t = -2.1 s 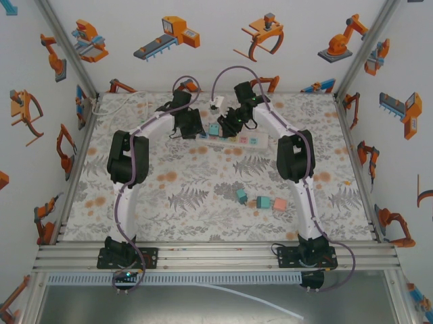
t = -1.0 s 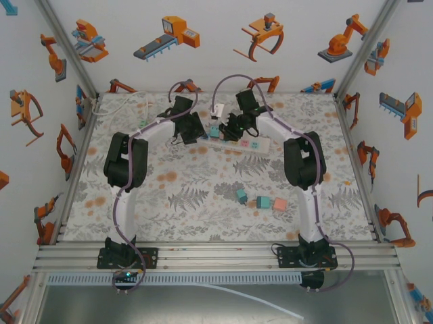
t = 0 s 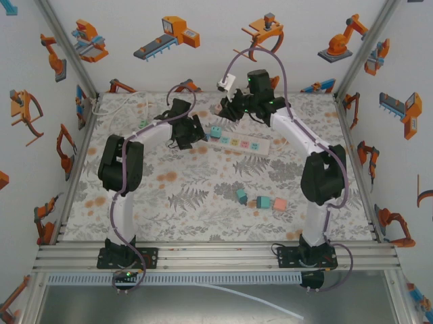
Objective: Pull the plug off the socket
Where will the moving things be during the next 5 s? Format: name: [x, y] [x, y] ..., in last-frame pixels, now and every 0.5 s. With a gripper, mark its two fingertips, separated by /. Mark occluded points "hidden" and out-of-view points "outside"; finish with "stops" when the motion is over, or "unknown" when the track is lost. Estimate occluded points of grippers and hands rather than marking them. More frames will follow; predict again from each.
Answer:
brownish pink cube plug: [221, 109] [238, 117] [254, 133] [259, 170] [258, 192] stops
robot's left gripper: [191, 137]/[204, 131] [181, 117]/[197, 112] [171, 133]/[189, 142] [187, 174]/[190, 201] [200, 188]/[199, 215] [202, 186]/[202, 212] [204, 173]/[209, 199] [184, 145]/[204, 149] [164, 128]/[183, 117] [175, 124]/[190, 114] [182, 133]/[194, 125]
robot's right gripper: [214, 107]/[218, 101] [229, 90]/[235, 87] [259, 125]/[265, 125] [258, 163]/[264, 165] [257, 180]/[262, 182] [256, 184]/[265, 187] [263, 165]/[275, 167] [247, 136]/[260, 126] [221, 100]/[231, 88] [207, 114]/[215, 105] [206, 127]/[212, 121]

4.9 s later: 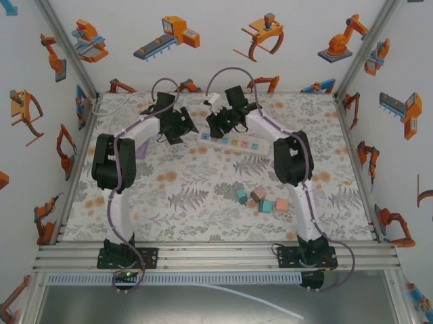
teal cube plug: [216, 132] [216, 132] [216, 132] [215, 126] [214, 120] [219, 112] [247, 129] [272, 165] [274, 184] [273, 191] [274, 192]
robot's left gripper: [181, 132]/[194, 124] [188, 133]/[197, 127] [192, 134]/[201, 128] [192, 134]/[200, 129] [192, 134]/[201, 128] [185, 123]/[198, 117] [183, 117]/[196, 118] [190, 159]/[193, 190] [203, 184]/[200, 214] [206, 183]/[203, 212] [197, 167]/[203, 195]
robot's right gripper: [206, 127]/[212, 121] [207, 129]/[210, 124] [206, 130]/[209, 125] [206, 130]/[209, 124] [203, 118]/[206, 112] [211, 105]/[216, 100] [245, 118]/[251, 117] [277, 156]/[282, 158] [274, 173]/[280, 176] [273, 178]/[281, 182] [277, 166]/[289, 172]

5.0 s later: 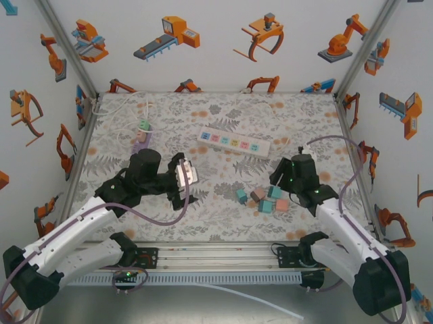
purple power strip: [142, 142] [142, 142] [142, 142] [142, 142] [143, 142] [162, 157] [182, 180] [191, 187] stops
pink cube plug: [141, 136] hidden hidden hidden hidden [168, 151] [184, 171] [191, 179] stops
green cube plug: [144, 126] [144, 126] [144, 126] [144, 126] [142, 126] [171, 140] [196, 168] [202, 174] [202, 173] [202, 173] hidden
robot's left gripper: [197, 168]/[203, 196] [149, 137]/[173, 147] [124, 130]/[147, 127] [129, 138]/[151, 134] [139, 140]/[150, 139] [157, 148]/[166, 150] [179, 169]/[183, 177] [193, 173]/[195, 192] [176, 149]/[190, 170] [153, 179]/[168, 172] [162, 184]/[171, 178]
robot's right gripper: [277, 167]/[289, 172] [231, 137]/[256, 131] [208, 157]/[229, 147] [208, 163]/[228, 153] [208, 162]/[228, 152] [211, 161]/[232, 149] [215, 160]/[236, 147] [219, 163]/[237, 151] [218, 154]/[234, 149] [200, 154]/[217, 152] [181, 169]/[196, 164]

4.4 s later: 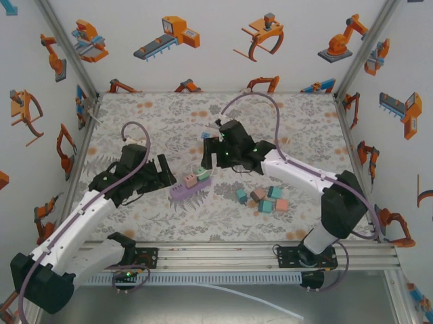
purple power strip: [190, 188] [191, 187] [193, 187] [194, 188] [196, 188] [199, 188] [200, 187] stops
robot's left gripper: [153, 174]/[170, 169] [160, 185]/[169, 178] [164, 188]/[172, 182] [165, 194]/[174, 187] [174, 195]/[184, 188] [179, 195]/[187, 188] [185, 193]/[192, 187] [174, 191]/[187, 182] [166, 171]/[183, 167] [193, 177]/[205, 192] [202, 181]/[213, 199]
robot's right gripper: [203, 152]/[220, 151] [183, 167]/[198, 163] [177, 172]/[191, 166] [181, 175]/[193, 168] [185, 178]/[195, 171] [190, 179]/[199, 173] [187, 174]/[197, 170] [198, 152]/[209, 149] [247, 149]/[257, 152] [247, 169]/[256, 171] [239, 171]/[250, 172]

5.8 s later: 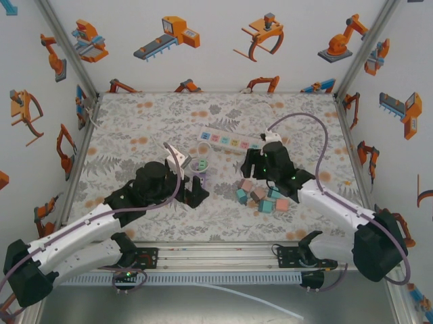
purple power strip: [200, 184] [200, 184] [200, 184] [200, 184] [200, 185] [201, 185] [202, 184] [204, 183] [208, 182] stops
green cube plug: [202, 165] [202, 165] [202, 166] [201, 166] [200, 166] [200, 167] [200, 167] [203, 166] [209, 163] [214, 157] [243, 160]
robot's left gripper: [191, 170]/[209, 183] [164, 171]/[187, 167] [167, 186]/[187, 177] [170, 188]/[188, 180] [176, 191]/[190, 184] [181, 188]/[193, 181] [182, 186]/[193, 179] [186, 186]/[194, 180] [191, 185]/[199, 179] [192, 182]/[200, 176] [179, 174]/[194, 169]
robot's right gripper: [244, 157]/[258, 157] [217, 136]/[231, 137] [195, 142]/[210, 141] [196, 154]/[204, 153] [196, 155]/[204, 154] [196, 155]/[204, 154] [196, 154]/[204, 153] [195, 157]/[202, 155] [203, 151]/[210, 150] [202, 141]/[210, 140] [222, 124]/[230, 125]

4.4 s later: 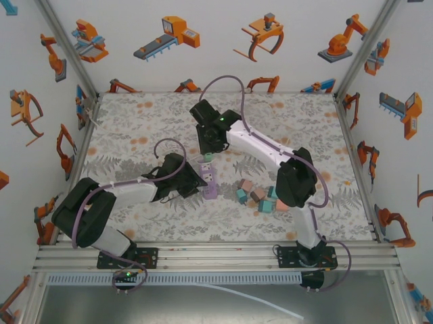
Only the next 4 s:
green cube plug: [208, 156] [237, 159] [266, 162] [262, 179] stops
robot's left gripper: [192, 183]/[200, 176] [181, 180]/[196, 174] [162, 162]/[182, 166] [173, 174]/[190, 184] [173, 174]/[191, 184] [163, 167]/[185, 177] [106, 176]/[132, 170] [103, 170]/[127, 162] [117, 155]/[139, 150]
robot's right gripper: [201, 142]/[209, 141] [209, 126]/[217, 126] [273, 147]/[278, 151] [266, 165]/[271, 169] [265, 164]/[273, 169] [289, 143]/[304, 150] [311, 160]/[334, 170] [297, 153]/[320, 158] [297, 151]/[320, 157]

